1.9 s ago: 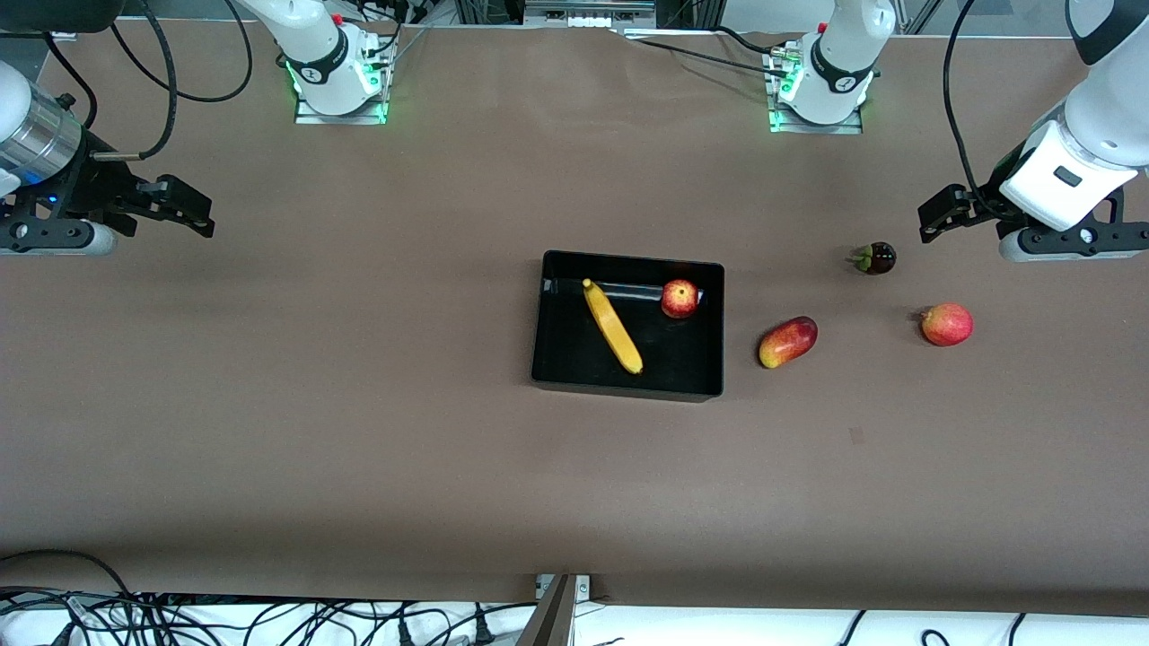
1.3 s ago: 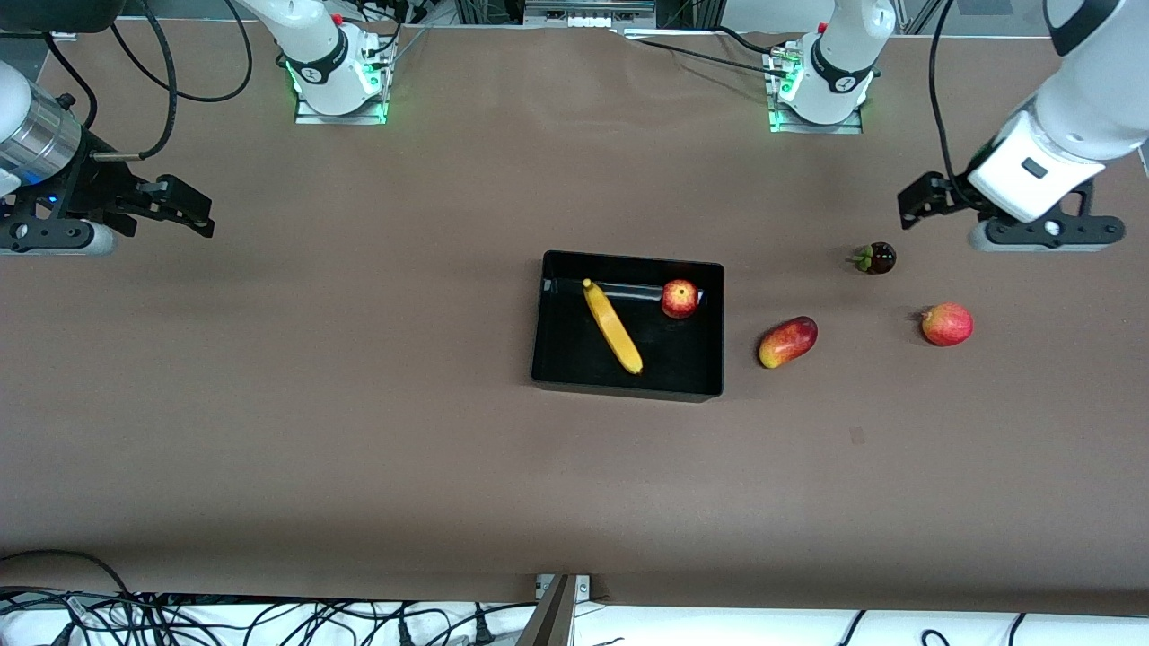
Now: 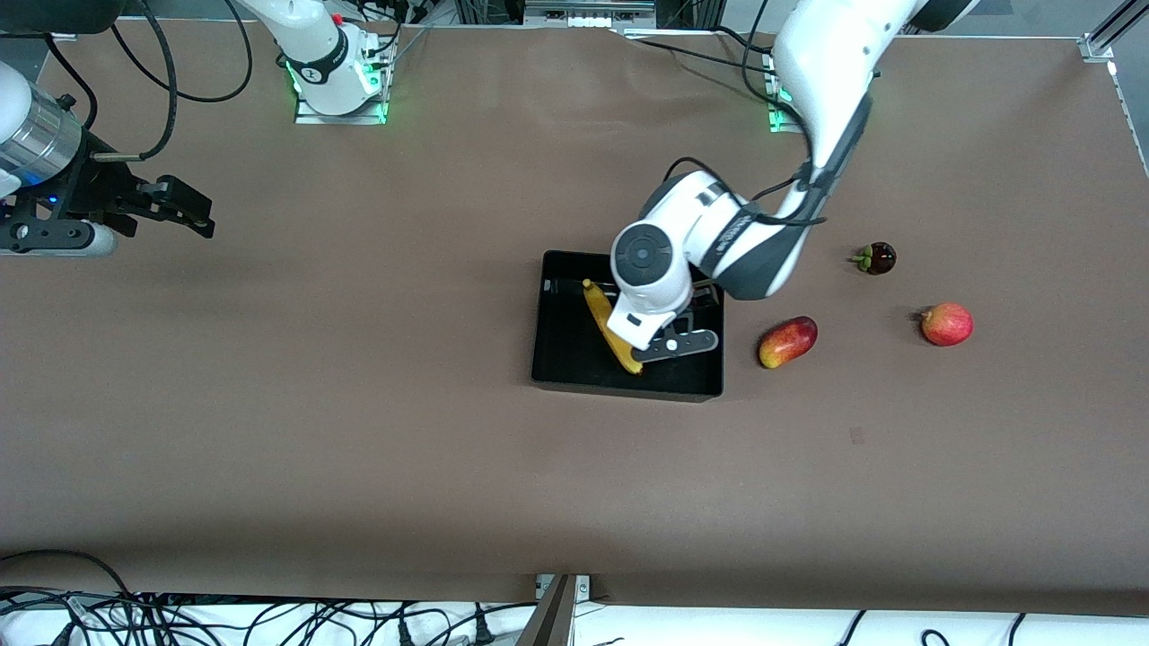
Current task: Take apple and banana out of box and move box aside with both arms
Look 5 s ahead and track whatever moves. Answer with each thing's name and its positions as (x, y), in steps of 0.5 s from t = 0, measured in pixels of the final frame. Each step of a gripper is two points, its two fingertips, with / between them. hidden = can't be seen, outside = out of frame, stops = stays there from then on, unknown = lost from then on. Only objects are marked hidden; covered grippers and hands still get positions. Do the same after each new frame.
small red apple: hidden hidden hidden hidden (691, 298) hidden (878, 332) stops
robot's left gripper: (648, 317)/(697, 307) (654, 317)/(699, 305) (661, 315)/(694, 306) (668, 313)/(693, 305) (694, 312)/(723, 304) (828, 351)/(860, 351) (862, 348)/(889, 349) (857, 344)/(891, 344) (798, 324)/(854, 331) (631, 307)/(681, 303) (578, 313)/(623, 306)

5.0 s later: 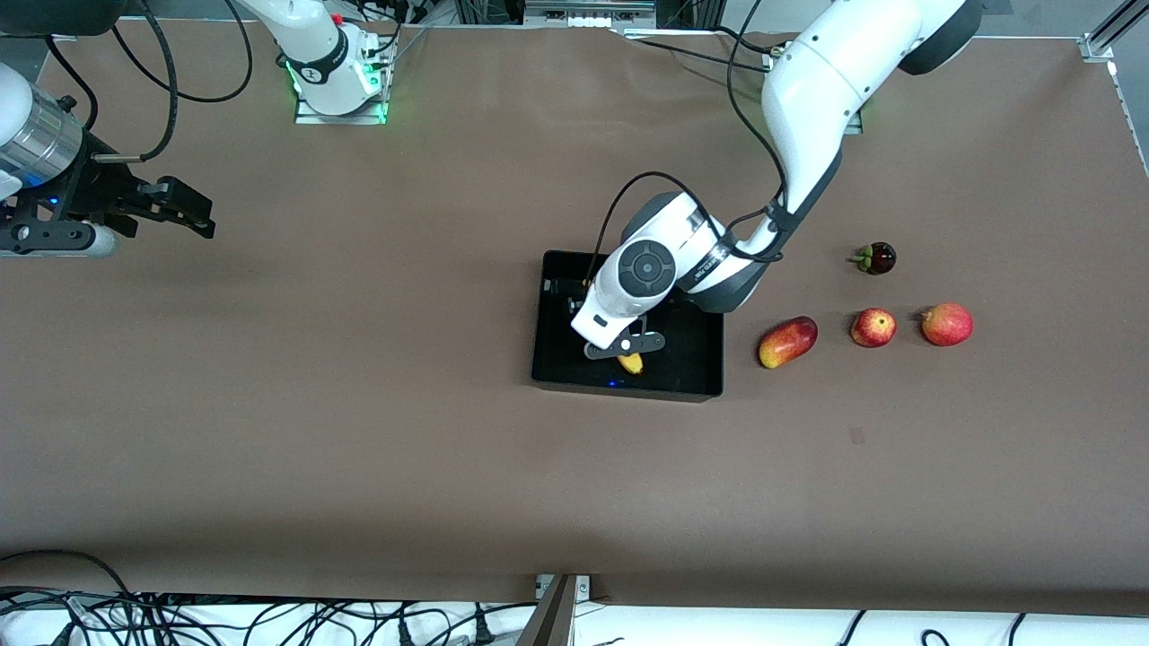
yellow banana: (612, 327) (620, 325) (627, 323) (725, 337) (862, 377) (902, 392) (907, 400) stops
robot's left gripper: (577, 312)/(623, 305) (590, 324)/(615, 320) (607, 324)/(628, 321) (723, 336)/(749, 337) (878, 374)/(900, 385) (904, 376)/(918, 394) (904, 382)/(926, 418) (919, 337)/(961, 384) (940, 280)/(1007, 314) (948, 262)/(1021, 258) (958, 240)/(1030, 236)
robot's right gripper: (137, 231)/(207, 232) (137, 231)/(208, 232) (137, 231)/(208, 232) (137, 231)/(208, 232) (137, 231)/(207, 233) (137, 231)/(207, 233) (137, 231)/(208, 233) (137, 231)/(208, 233) (137, 231)/(207, 233) (140, 237)/(211, 237) (209, 261)/(274, 253)

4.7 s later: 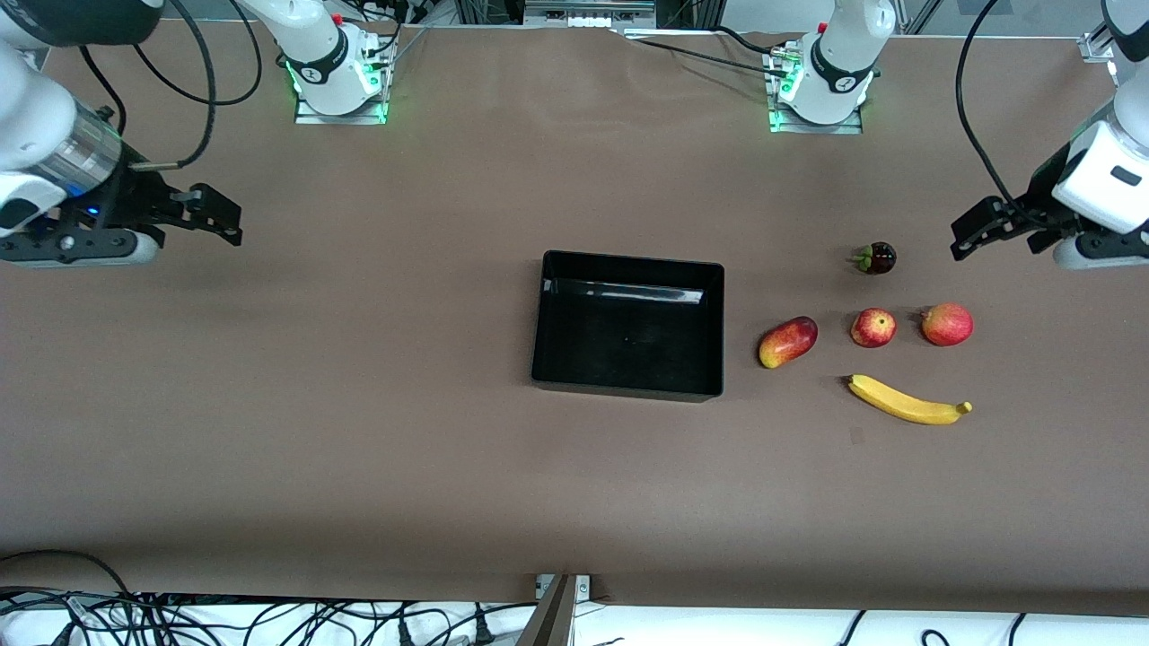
black box: (628, 325) (628, 325) (628, 325) (628, 325) (628, 325) (616, 338) (535, 339) (421, 342) (341, 332) (327, 330) (330, 330)
robot's right gripper: (164, 242)/(234, 239) (278, 272)/(338, 262) (428, 296)/(481, 300) (501, 300)/(548, 310) (520, 297)/(549, 303) (530, 304)/(532, 304) (448, 316)/(451, 316) (311, 331)/(315, 330) (235, 325)/(238, 324) (233, 324)/(237, 323) (208, 334)/(244, 329)

